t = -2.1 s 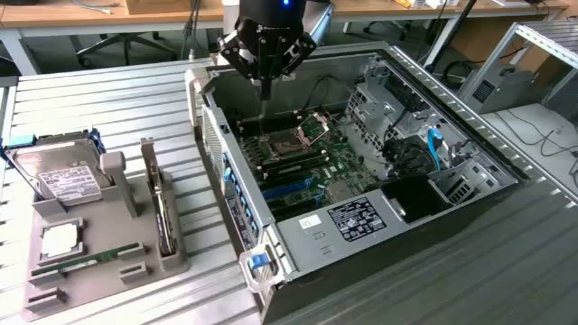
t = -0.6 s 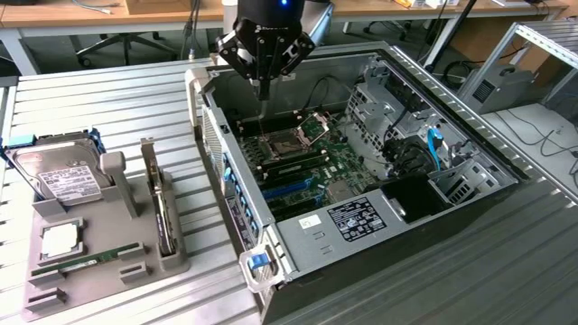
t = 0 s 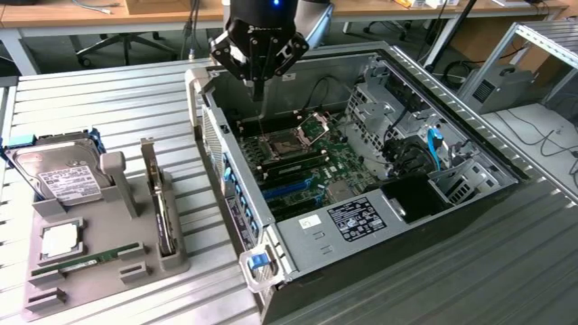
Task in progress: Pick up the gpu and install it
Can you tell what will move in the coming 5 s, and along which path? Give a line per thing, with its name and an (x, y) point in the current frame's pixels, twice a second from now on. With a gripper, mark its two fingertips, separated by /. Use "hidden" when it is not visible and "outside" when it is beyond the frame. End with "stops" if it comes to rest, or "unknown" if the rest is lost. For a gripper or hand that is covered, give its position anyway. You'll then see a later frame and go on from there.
gripper: (258, 94)/(257, 94) (252, 95)/(251, 95) (240, 97)/(240, 97) (231, 98)/(231, 99) (223, 100)/(222, 100) (215, 101)/(214, 101) (209, 102)/(208, 102) (197, 104)/(197, 104) (190, 105)/(190, 105) (182, 107)/(182, 107) (169, 109)/(169, 109)

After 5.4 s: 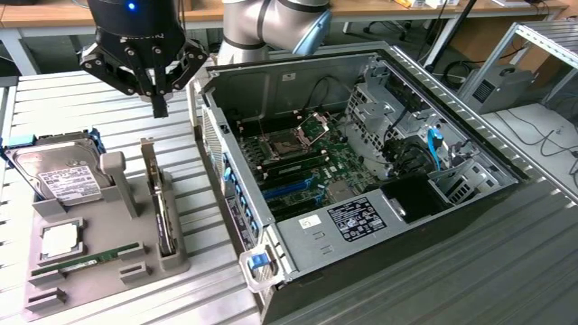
gripper: (162, 110)/(161, 110) (155, 112)/(154, 112) (150, 112)/(150, 112) (146, 113)/(146, 113) (143, 114)/(143, 114) (143, 114)/(142, 114) (143, 114)/(142, 114) (143, 114)/(142, 114) (141, 116)/(140, 116) (139, 121)/(138, 121) (137, 125)/(136, 125)

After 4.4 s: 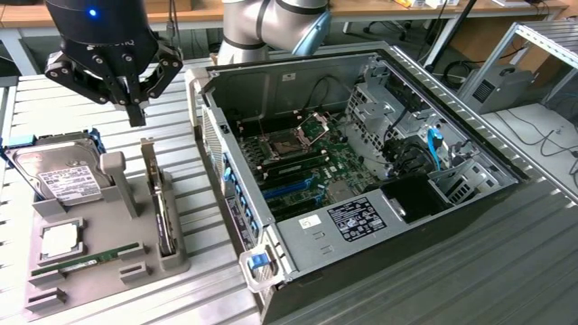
gripper: (139, 120)/(139, 120) (137, 124)/(137, 124) (137, 130)/(136, 130) (137, 137)/(137, 137) (138, 145)/(137, 145) (137, 149)/(137, 149) (136, 151)/(136, 151) (136, 152)/(136, 152) (136, 152)/(136, 152) (137, 152)/(135, 152) (150, 149)/(121, 154)

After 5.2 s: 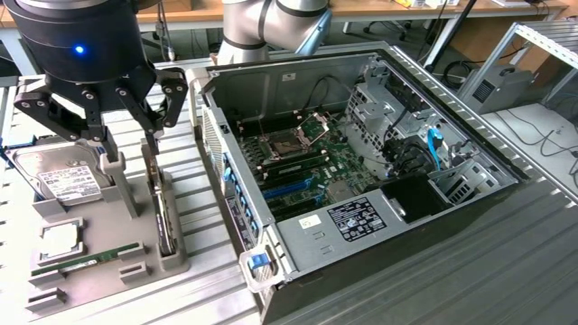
gripper: (153, 148)/(118, 154) (154, 148)/(117, 154) (155, 152)/(119, 159) (156, 157)/(122, 164) (158, 163)/(124, 169) (159, 167)/(126, 173) (161, 171)/(128, 177) (162, 174)/(129, 181) stops

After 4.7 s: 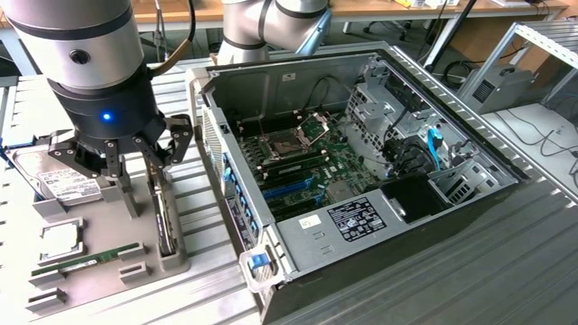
gripper: (163, 178)/(131, 184) (163, 179)/(131, 186) (164, 183)/(133, 190) (165, 187)/(135, 193) (166, 191)/(137, 197) (167, 193)/(138, 200) (168, 195)/(139, 202) stops

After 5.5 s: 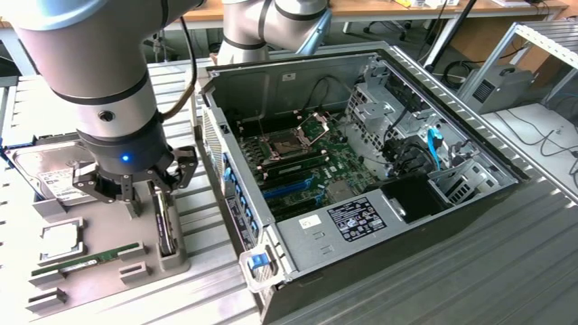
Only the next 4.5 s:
gripper: (170, 199)/(142, 205) (171, 199)/(143, 205) (171, 199)/(143, 205) (172, 201)/(144, 207) (172, 203)/(145, 209) (173, 205)/(145, 211) (173, 206)/(146, 212) (174, 208)/(147, 214) stops

